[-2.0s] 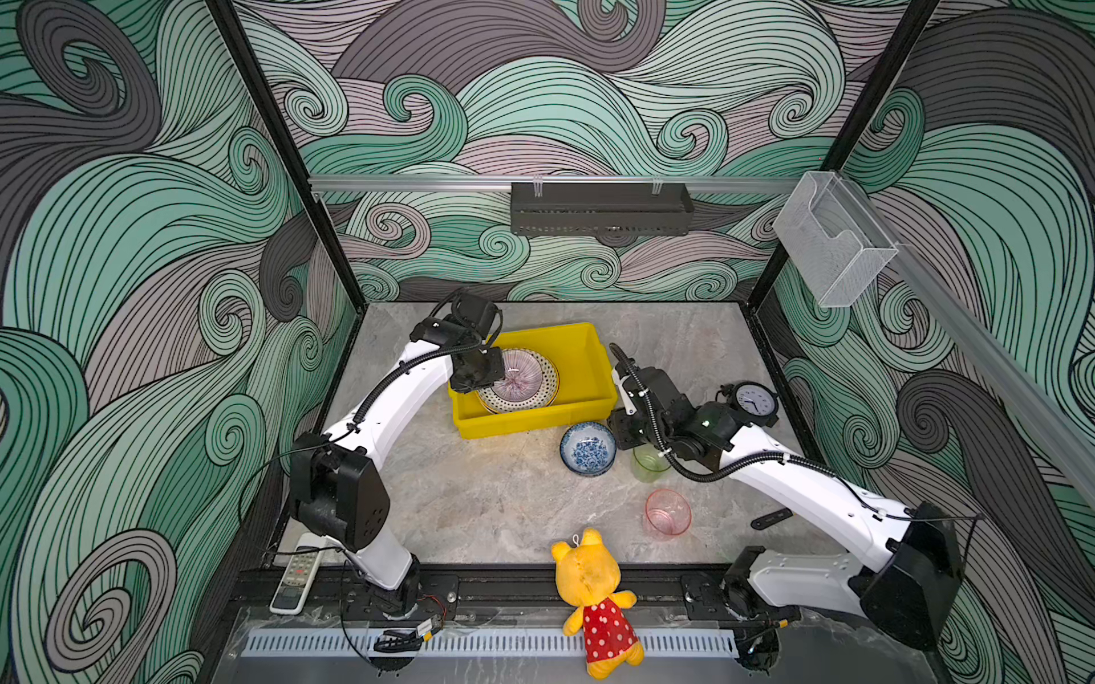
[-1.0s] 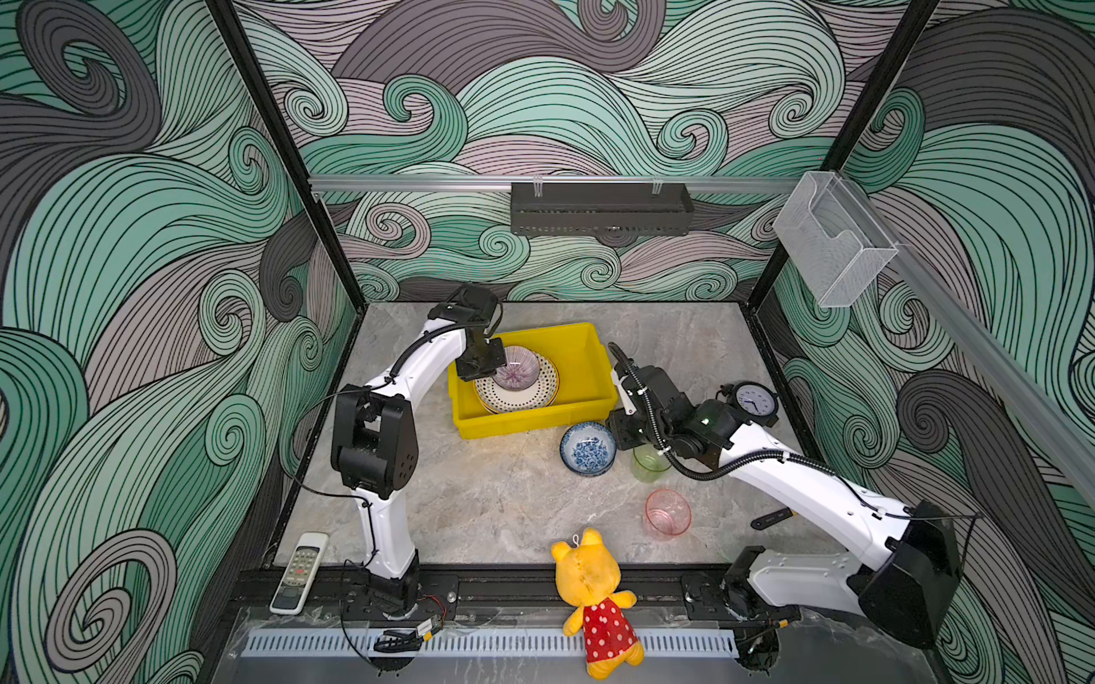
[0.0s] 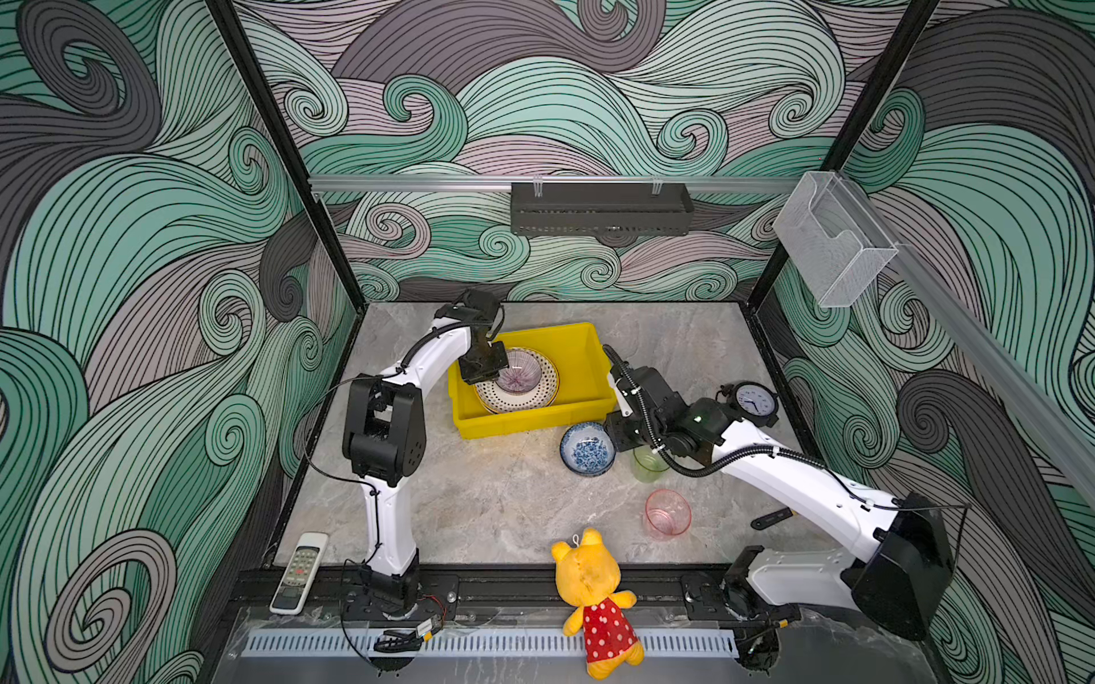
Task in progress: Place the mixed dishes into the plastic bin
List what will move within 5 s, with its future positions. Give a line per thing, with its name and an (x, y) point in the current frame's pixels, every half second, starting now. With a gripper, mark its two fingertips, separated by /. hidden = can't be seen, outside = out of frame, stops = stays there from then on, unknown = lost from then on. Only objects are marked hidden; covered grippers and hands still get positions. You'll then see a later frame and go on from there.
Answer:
robot's left gripper: (494, 375)/(494, 375) (494, 378)/(494, 378) (492, 378)/(492, 378) (491, 379)/(496, 377) (486, 367)/(494, 364) (483, 361)/(491, 358) (480, 367)/(489, 363) (476, 384)/(486, 380) (485, 397)/(495, 394) stops

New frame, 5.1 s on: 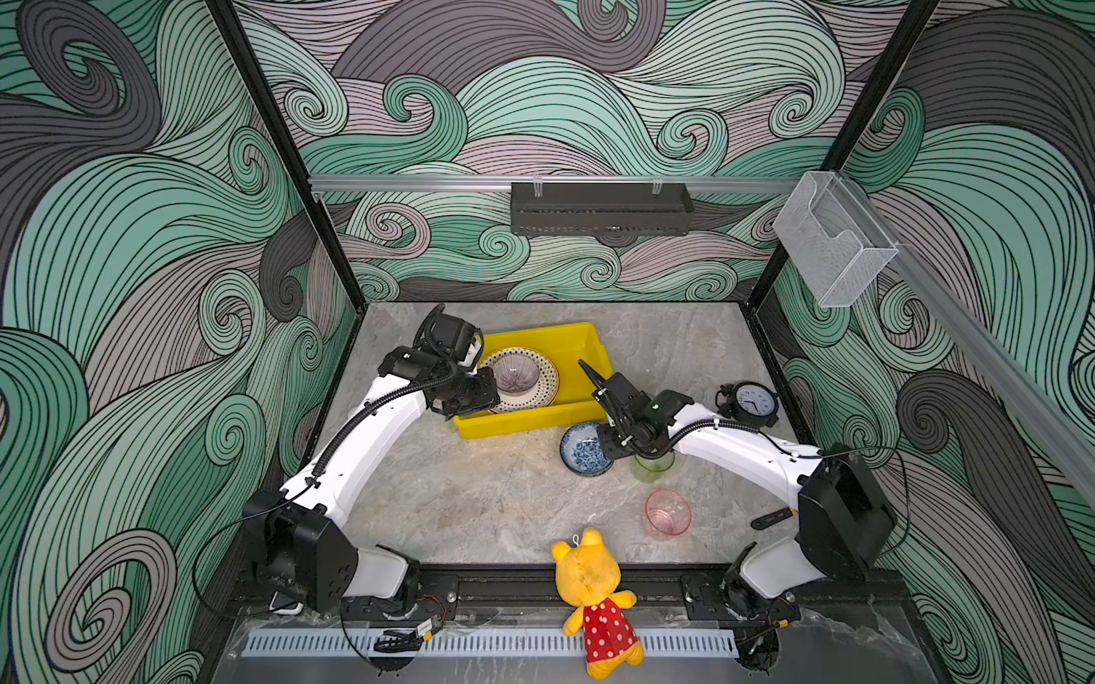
robot's left gripper: (490, 401)/(500, 399) (491, 401)/(498, 399) (491, 401)/(497, 399) (493, 402)/(499, 400) (495, 400)/(502, 398) (503, 405)/(514, 403) (537, 431)/(551, 430) (550, 435)/(563, 434) (558, 442)/(568, 441) (560, 441)/(562, 441) (553, 435)/(554, 435)

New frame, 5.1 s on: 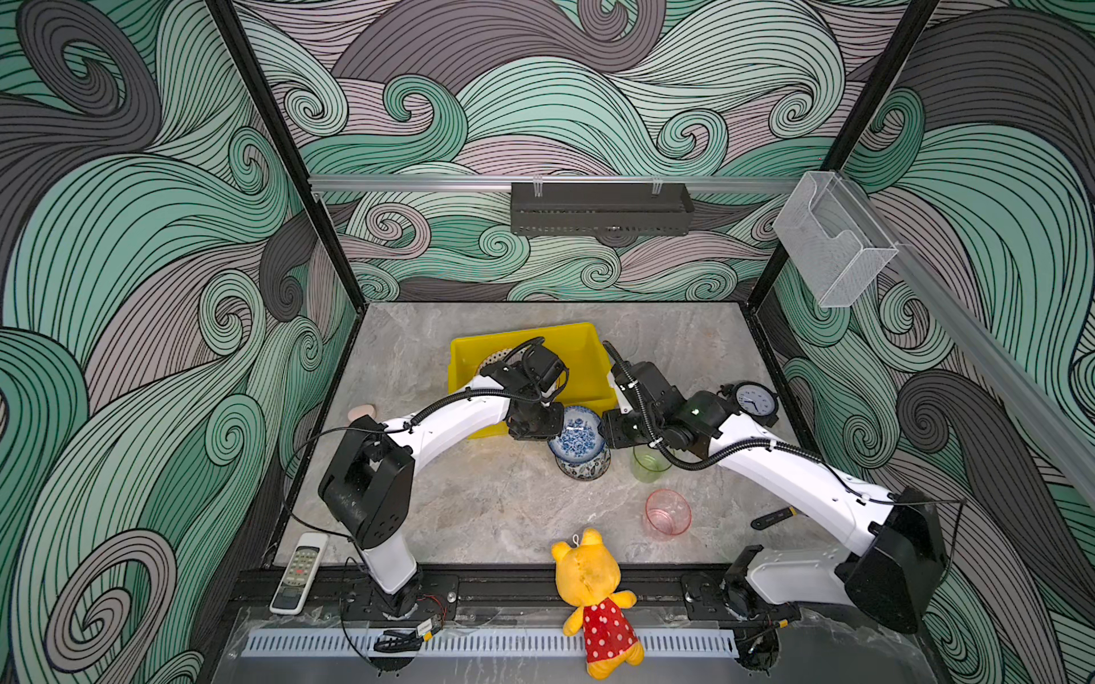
blue floral bowl: (577, 434) (563, 424) (548, 414) (534, 404) (523, 390) (514, 378) stops
robot's left gripper: (552, 434)/(552, 434) (541, 429)/(541, 429) (524, 416)/(525, 416) (508, 405)/(509, 405) (497, 396)/(497, 396) (487, 381)/(487, 380) stops

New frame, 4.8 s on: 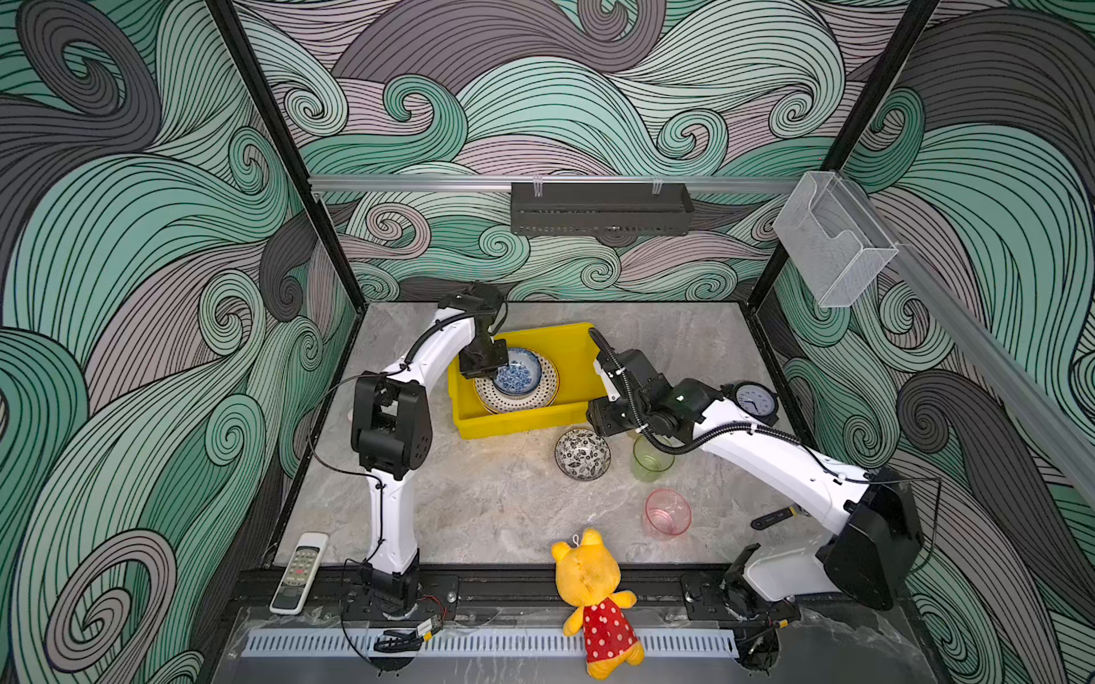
robot's right gripper: (588, 416)/(612, 409) (585, 417)/(609, 411) (584, 418)/(609, 411) (583, 419)/(607, 413) (582, 419)/(606, 413) (582, 419)/(606, 414) (582, 418)/(606, 413) (584, 421)/(608, 415) (585, 426)/(609, 421) (590, 433)/(614, 428) (597, 442)/(622, 438)

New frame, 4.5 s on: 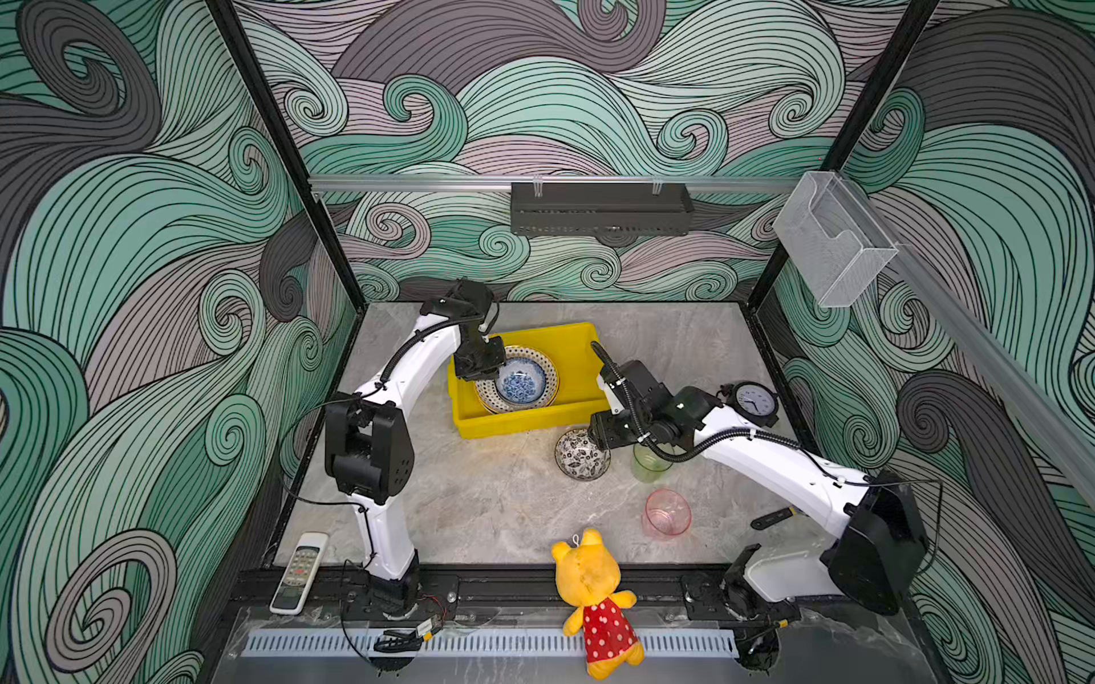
robot's left gripper: (492, 374)/(498, 373) (490, 381)/(496, 379) (487, 382)/(494, 380) (484, 392)/(491, 390) (482, 403)/(489, 400) (483, 413)/(490, 411) (486, 413)/(493, 411) (489, 413)/(496, 411) (491, 417)/(500, 415) (500, 427)/(513, 424) (511, 433)/(525, 431)
robot's right gripper: (590, 433)/(614, 428) (597, 442)/(622, 438) (600, 448)/(625, 443) (597, 447)/(622, 443) (592, 453)/(616, 449) (591, 458)/(612, 454) (593, 453)/(606, 451) (599, 455)/(603, 453) (597, 450)/(599, 450) stops

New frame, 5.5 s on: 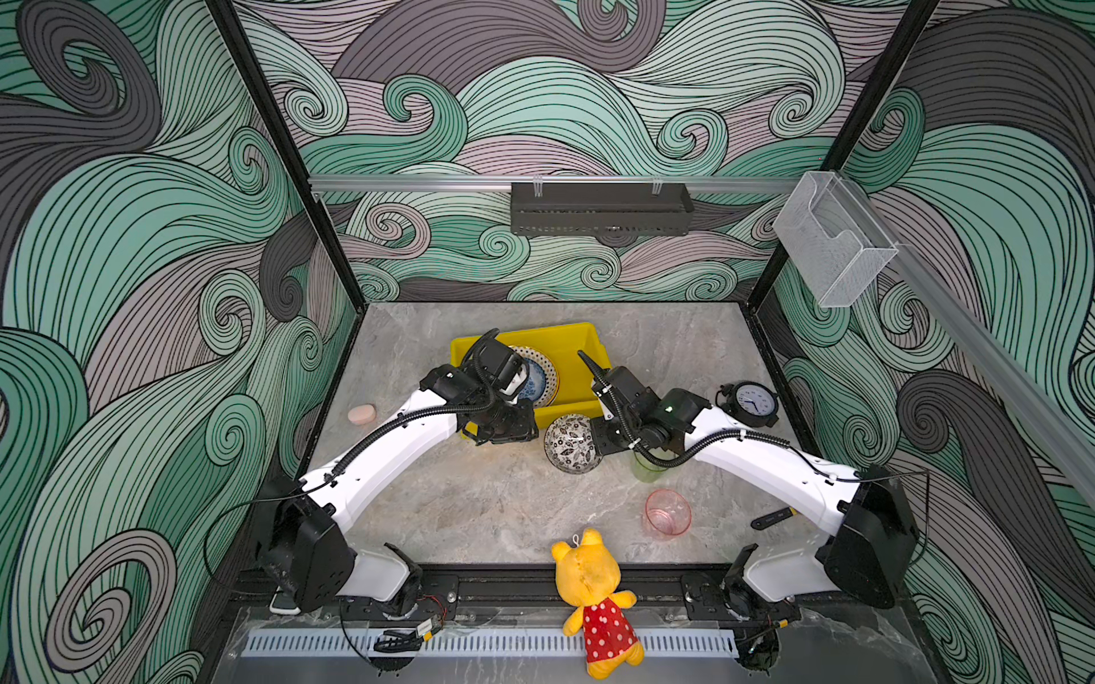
black and white patterned bowl: (573, 443) (570, 438) (565, 434) (559, 432) (554, 430) (544, 423) (534, 415) (528, 406) (522, 393) (516, 386) (517, 379)
robot's left gripper: (524, 434)/(538, 433) (536, 441)/(550, 440) (543, 436)/(544, 436) (536, 433)/(537, 433) (528, 432)/(529, 432) (518, 426)/(519, 426) (506, 419)/(507, 419) (501, 409)/(501, 409) (495, 396)/(495, 396) (490, 390)/(491, 390) (493, 380)/(494, 380)
robot's right gripper: (597, 437)/(599, 437) (591, 429)/(593, 428) (589, 426)/(592, 425) (578, 423)/(595, 419) (585, 416)/(607, 411) (596, 414)/(619, 409) (604, 415)/(628, 409) (610, 414)/(635, 407) (614, 411)/(640, 404) stops

